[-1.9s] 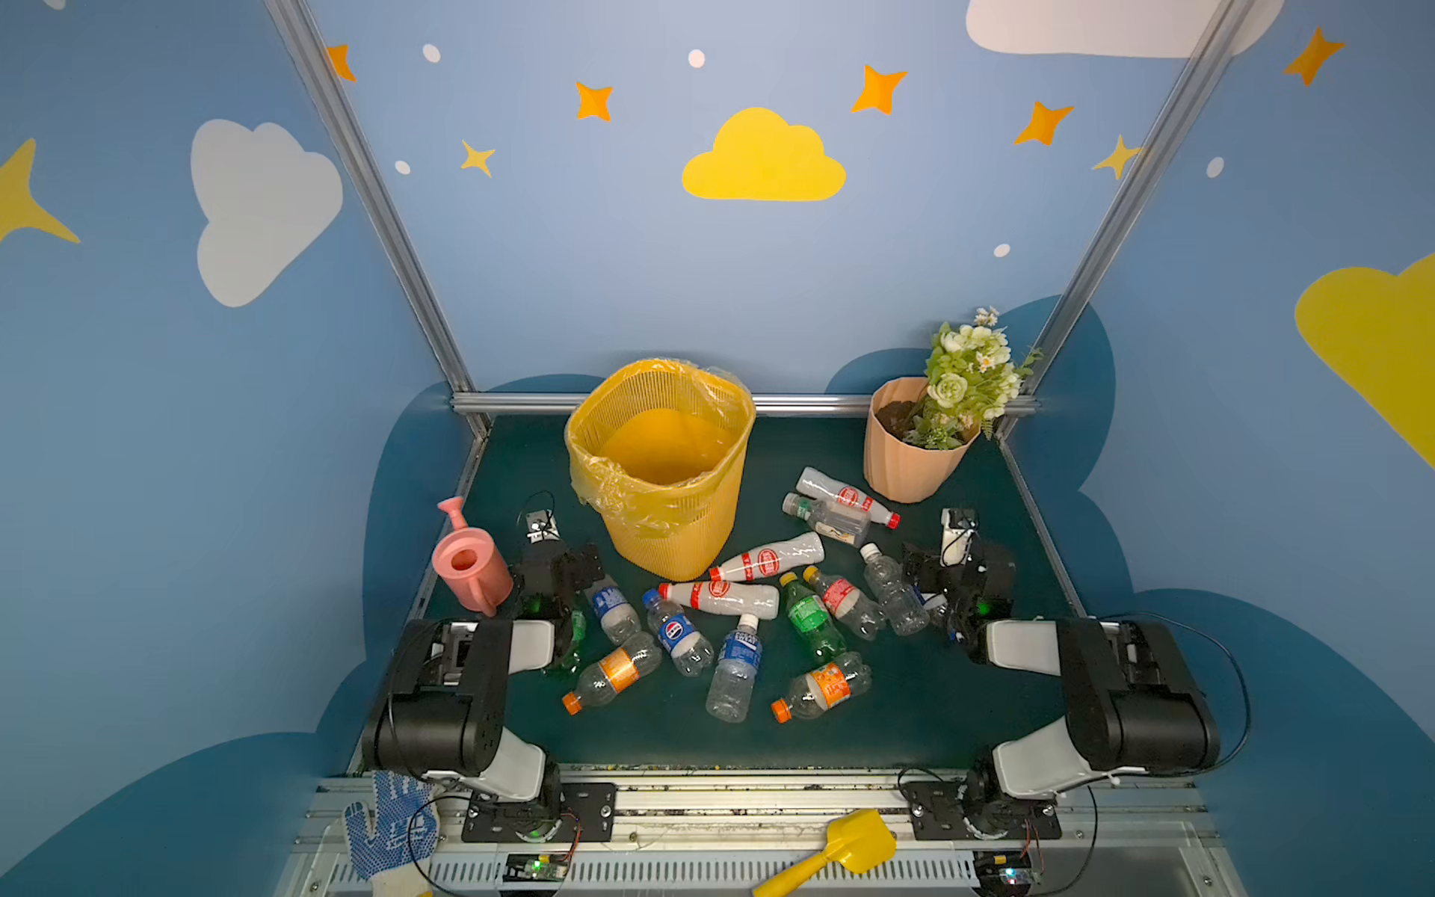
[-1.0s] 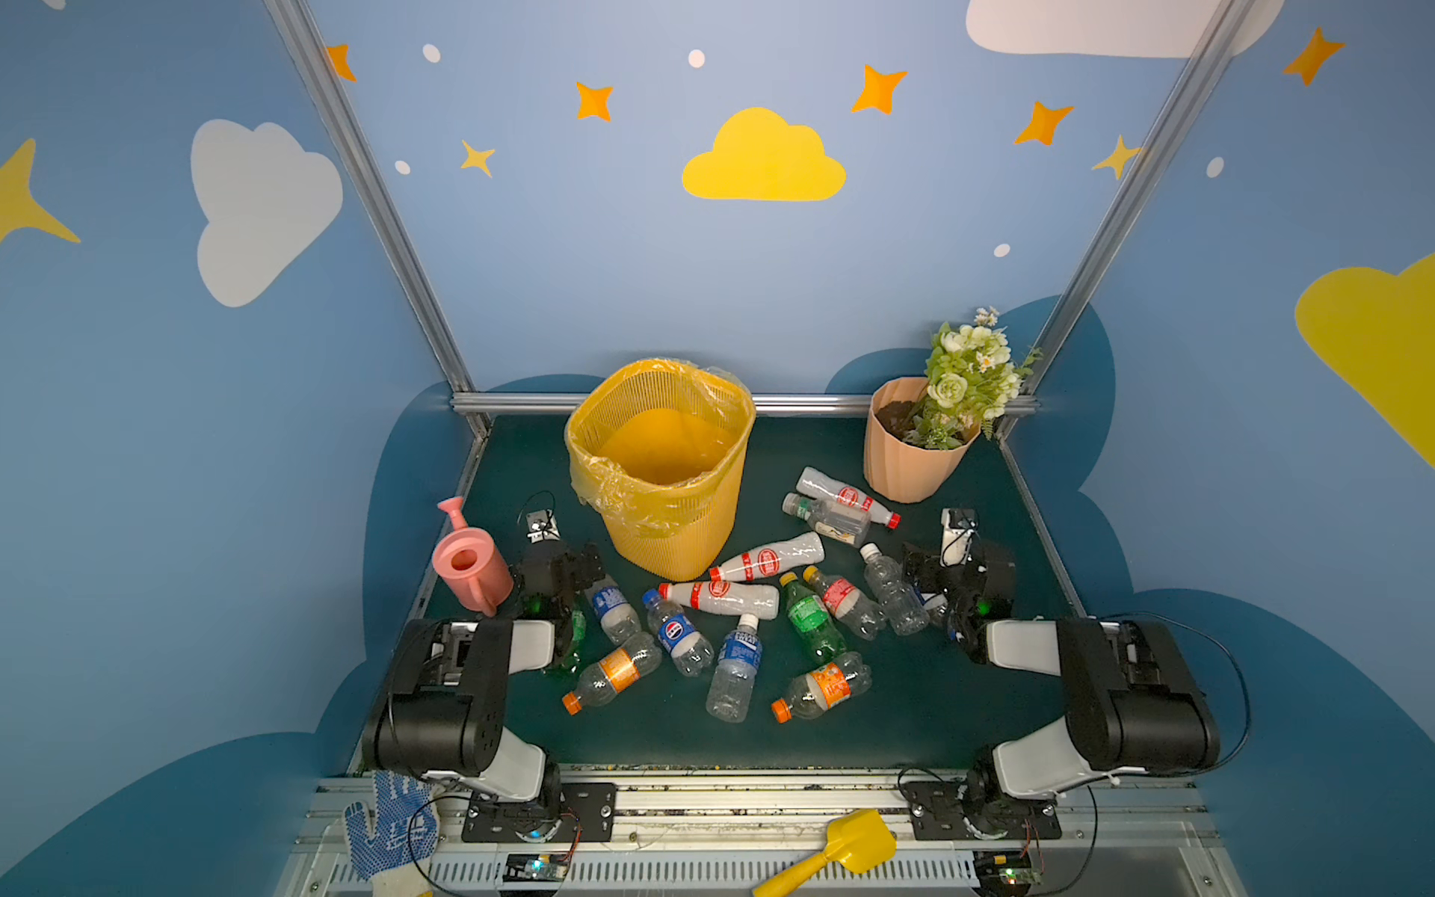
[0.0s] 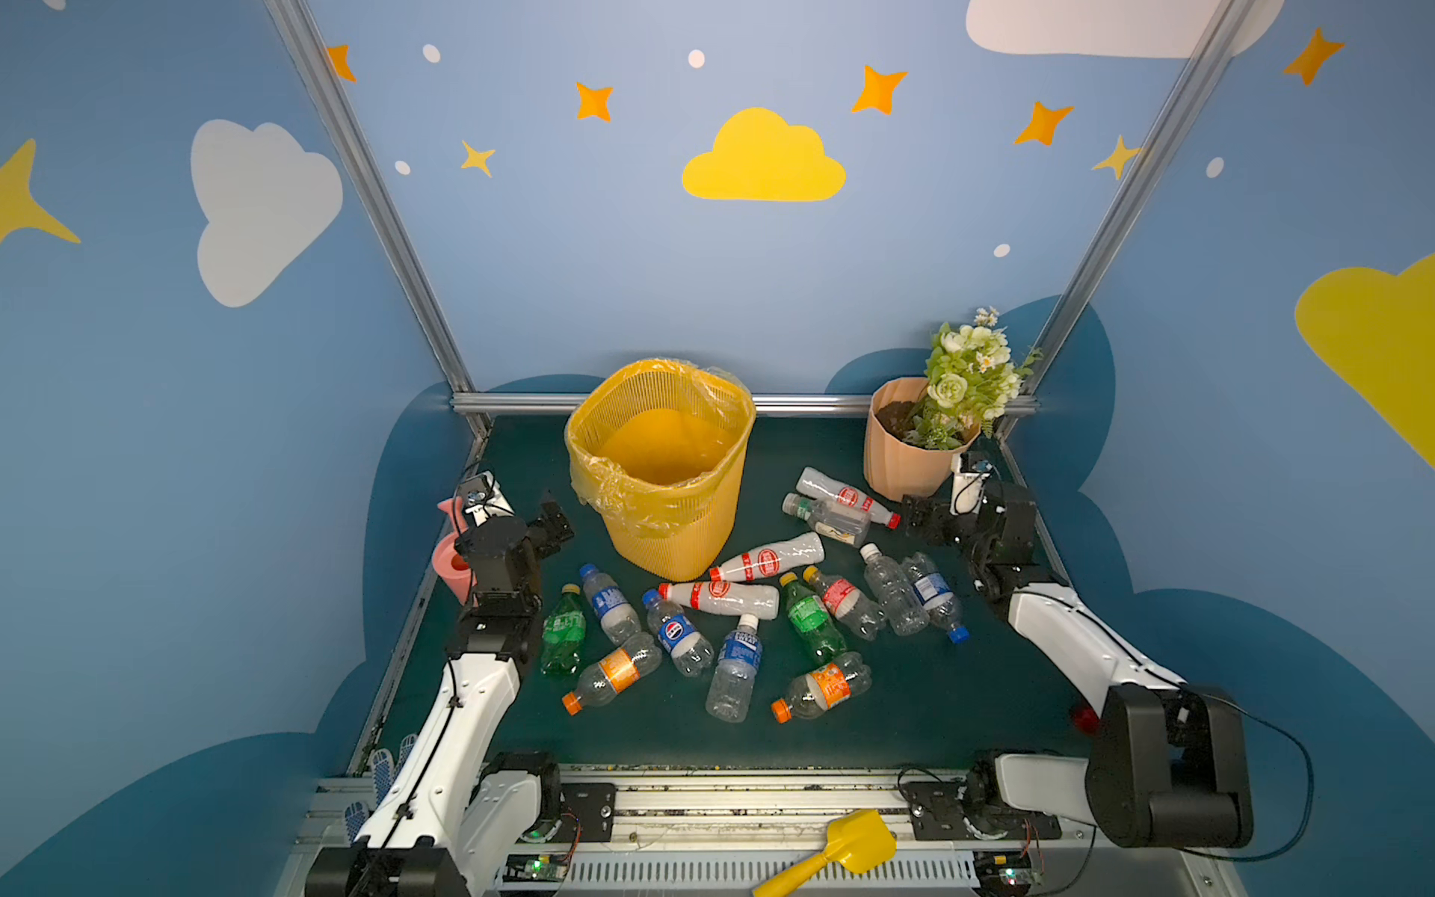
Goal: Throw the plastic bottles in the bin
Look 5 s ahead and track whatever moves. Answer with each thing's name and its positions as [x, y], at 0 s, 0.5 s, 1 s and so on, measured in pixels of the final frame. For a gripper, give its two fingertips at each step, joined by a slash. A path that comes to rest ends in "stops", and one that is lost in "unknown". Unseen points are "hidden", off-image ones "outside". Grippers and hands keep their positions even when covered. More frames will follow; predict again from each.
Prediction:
left gripper: [520, 502]/[558, 509] [552, 493]/[592, 498] [667, 533]/[696, 552] [731, 572]/[747, 605] [746, 585]/[754, 624] [745, 581]/[748, 618] [742, 585]/[745, 621] [740, 589]/[742, 625] [738, 592]/[740, 626] [742, 585]/[747, 617] [747, 565]/[758, 597]

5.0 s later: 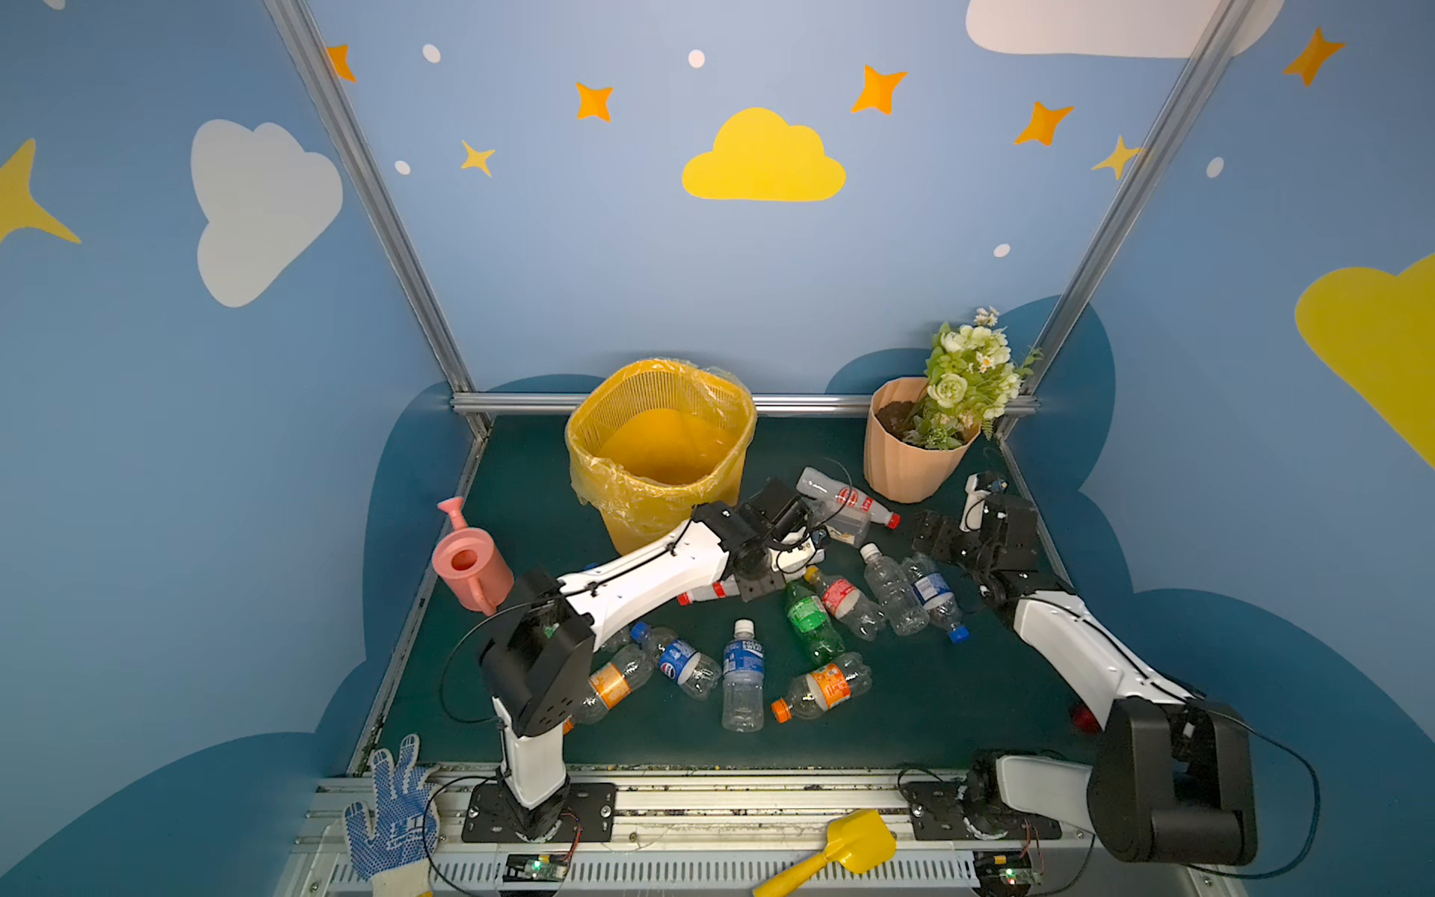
white bottle with red label: [742, 581] [761, 486] [691, 355] [662, 426] hidden hidden [675, 478] stops
left gripper: [747, 565]/[758, 597] [739, 488]/[769, 518] [664, 357]/[725, 361] [639, 353]/[717, 347] [724, 445]/[774, 458] [792, 524]/[813, 558] [790, 548]/[799, 589] [781, 548]/[786, 587] stops

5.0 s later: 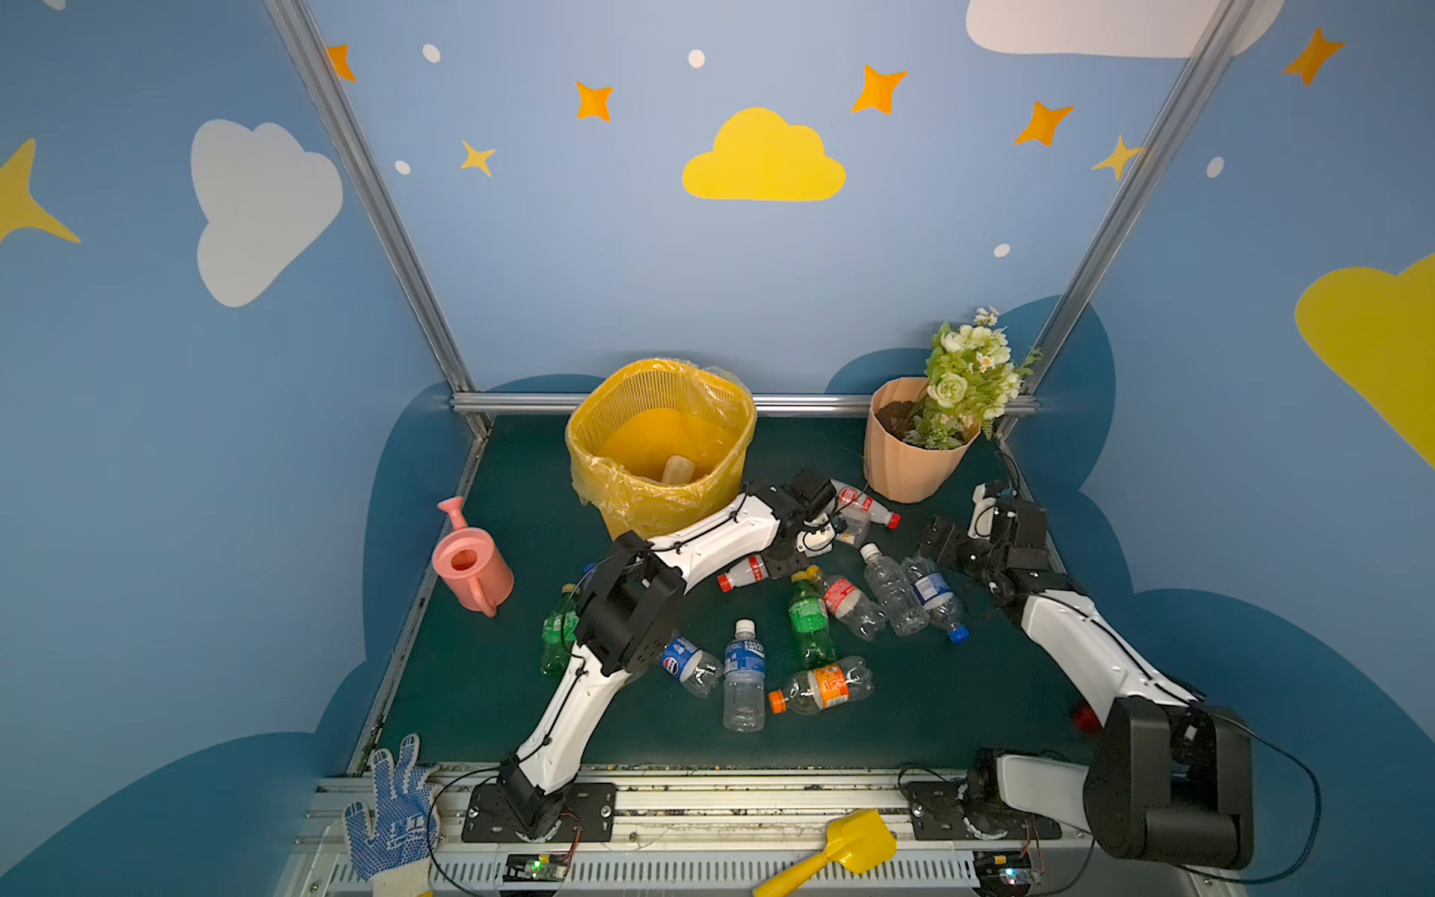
white bottle with red label: [774, 565] [789, 518] [744, 388] [670, 341] [668, 449] hidden hidden hidden hidden hidden hidden
clear bottle with green neck band: [827, 518] [827, 518] [827, 518] [827, 518] [827, 518] [827, 518] [827, 518] [824, 520] [818, 522] [826, 479] [841, 413]
left gripper: [776, 547]/[783, 579] [771, 511]/[787, 543] [722, 404]/[765, 419] [644, 349]/[704, 344] [589, 368]/[665, 360] [531, 451]/[591, 442] [496, 484]/[545, 471] [502, 481]/[552, 468] [506, 480]/[555, 466] [502, 488]/[550, 473] [495, 500]/[541, 484]
right gripper: [922, 538]/[946, 523] [919, 538]/[944, 523] [913, 538]/[937, 523] [899, 539]/[924, 521] [867, 516]/[886, 496] [829, 531]/[847, 507] [820, 531]/[841, 507] [814, 531]/[837, 509] [809, 533]/[833, 511] [815, 493]/[841, 474] [827, 431]/[856, 419]

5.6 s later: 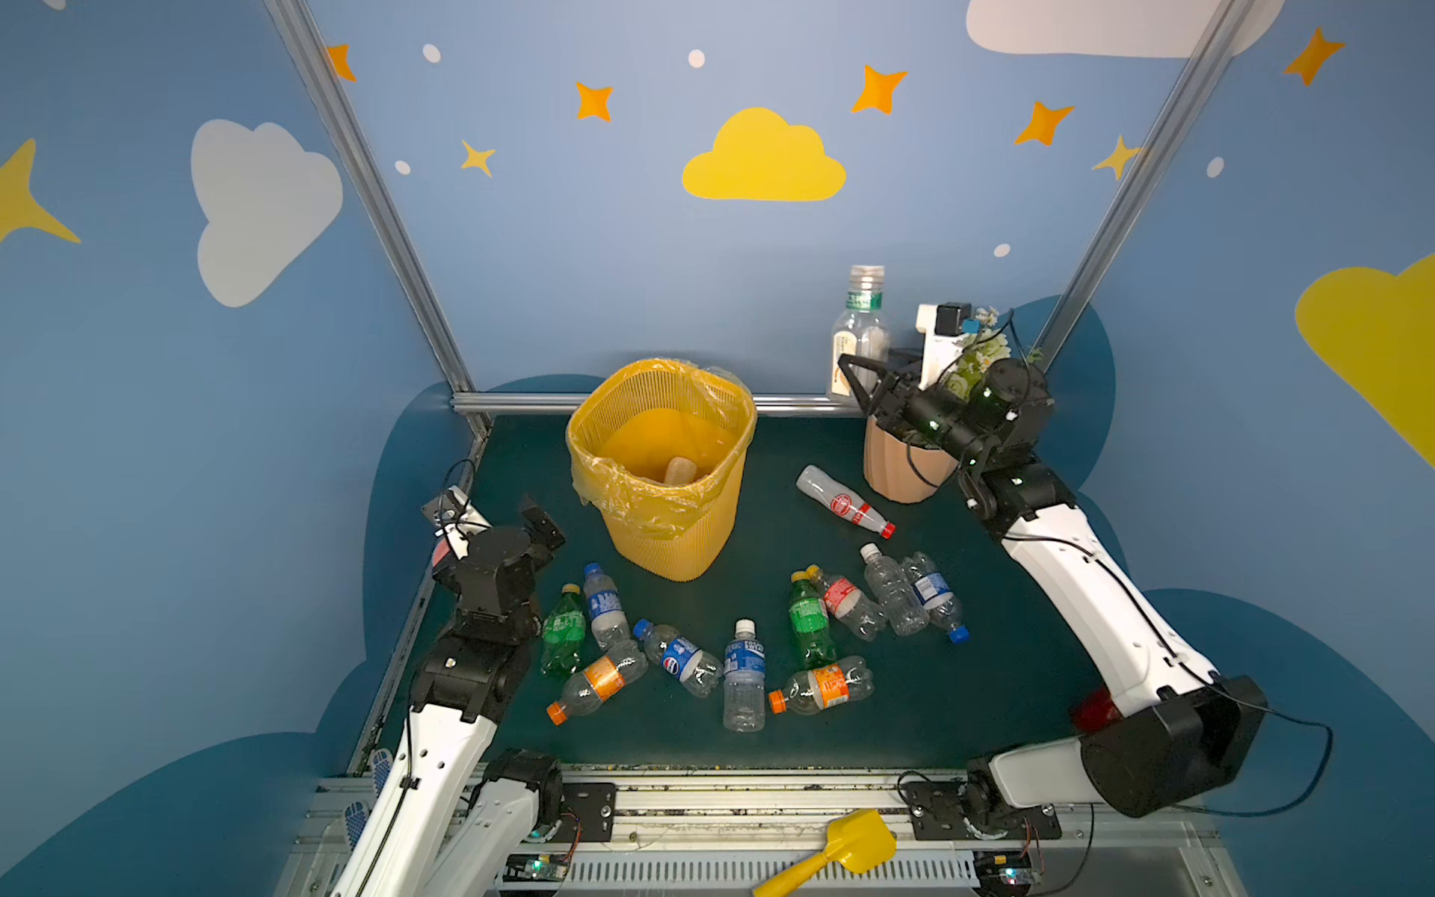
clear bottle with green neck band: [859, 339] [717, 388] [673, 475] hidden hidden hidden hidden hidden hidden hidden hidden
white bottle with red label: [843, 500] [843, 500] [843, 500] [843, 500] [843, 500] [841, 502] [838, 505] [836, 506] [834, 502] [839, 468] [866, 379]
left gripper: [487, 514]/[531, 496] [495, 518]/[541, 503] [502, 517]/[551, 504] [506, 516]/[555, 503] [511, 514]/[560, 502] [511, 514]/[561, 502] [509, 519]/[558, 508] [507, 523]/[556, 512] [506, 526]/[553, 514] stops
right gripper: [841, 361]/[872, 357] [747, 361]/[787, 340] [784, 401]/[824, 375] [820, 491]/[845, 466] [827, 508]/[848, 485] [823, 511]/[846, 489] [821, 514]/[843, 492] [821, 513]/[841, 493] [820, 509]/[841, 491] [825, 475]/[850, 460] [848, 387]/[881, 384]

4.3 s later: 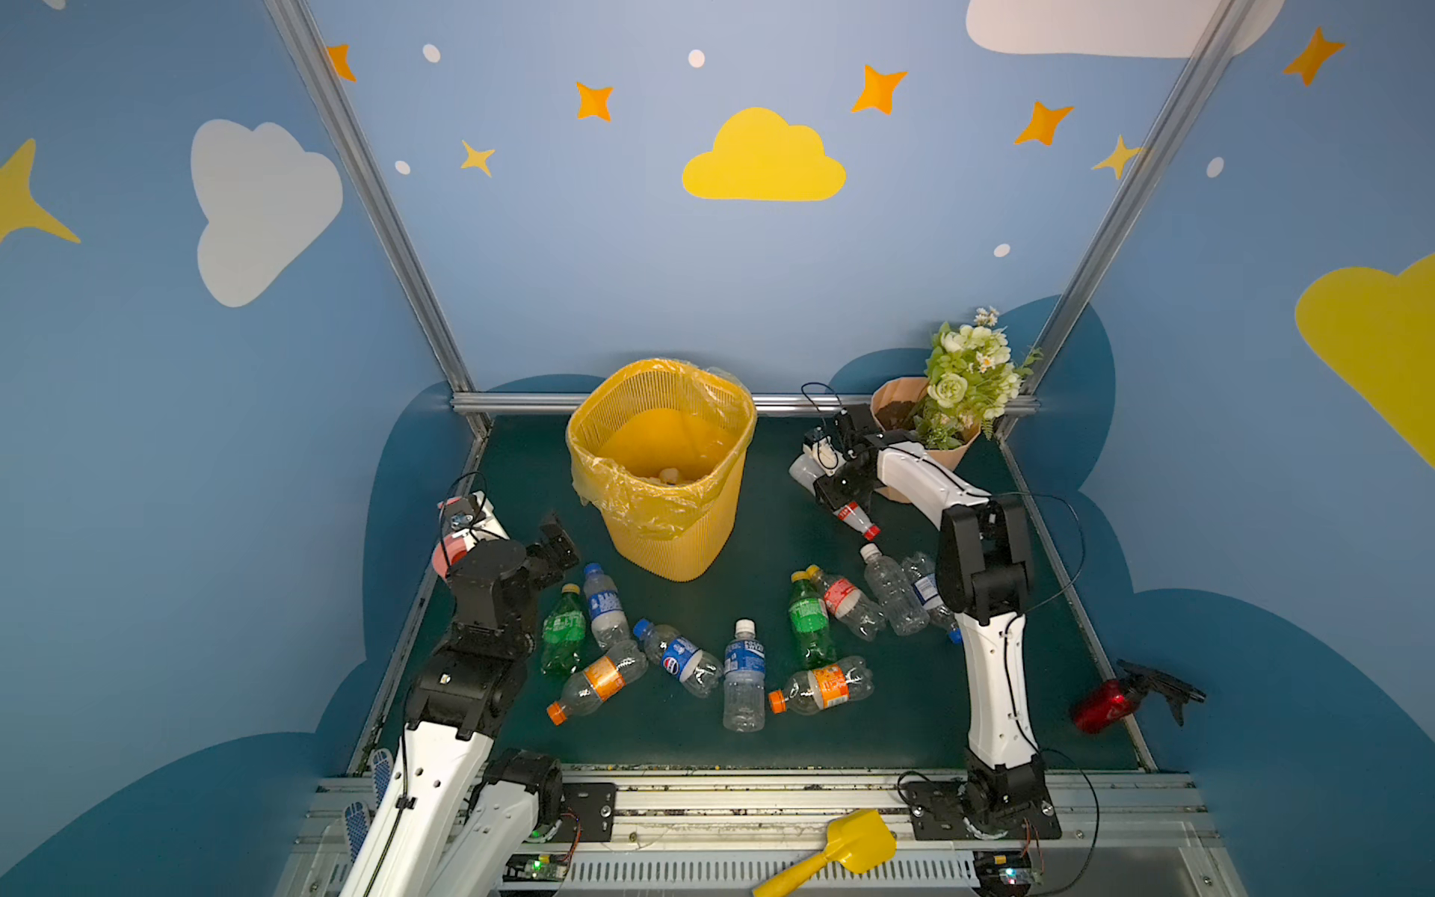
white bottle with red label: [832, 496] [852, 411] [899, 315] [725, 399] [678, 457] [668, 475] stops
left gripper: [505, 529]/[552, 516] [505, 533]/[552, 521] [505, 538]/[549, 527] [505, 540]/[549, 529] [506, 553]/[549, 544] [538, 573]/[579, 575] [560, 584]/[599, 594] stops
right gripper: [818, 502]/[841, 484] [837, 420]/[867, 411] [871, 314]/[911, 327] [722, 348]/[758, 349] [794, 367]/[838, 355] [856, 471]/[895, 457] [894, 541]/[926, 529] [915, 576]/[947, 565] [917, 589]/[948, 579] stops

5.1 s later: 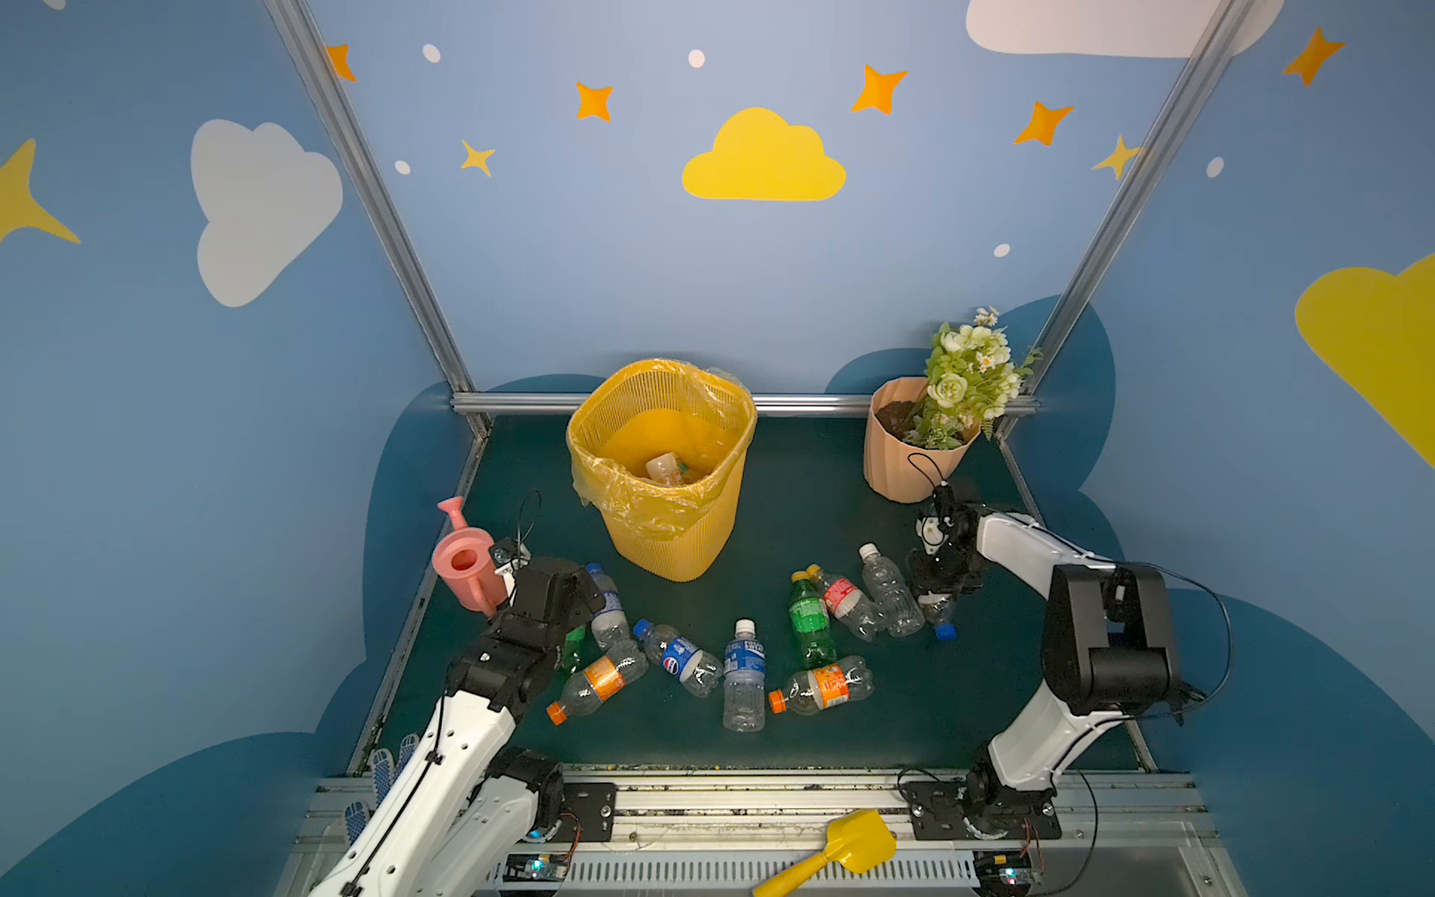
clear bottle with blue cap: [933, 590] [935, 509] [881, 386] [701, 449] [648, 476] stops
left gripper: [563, 583]/[603, 594] [563, 583]/[603, 594] [559, 583]/[599, 592] [553, 588]/[591, 596] [555, 592]/[593, 600] [573, 605]/[610, 606] [587, 614]/[623, 608] stops
right gripper: [915, 585]/[946, 579] [919, 514]/[951, 509] [863, 381]/[897, 389] [733, 349]/[771, 348] [808, 385]/[850, 383] [862, 442]/[902, 440] [885, 477]/[923, 474] stops

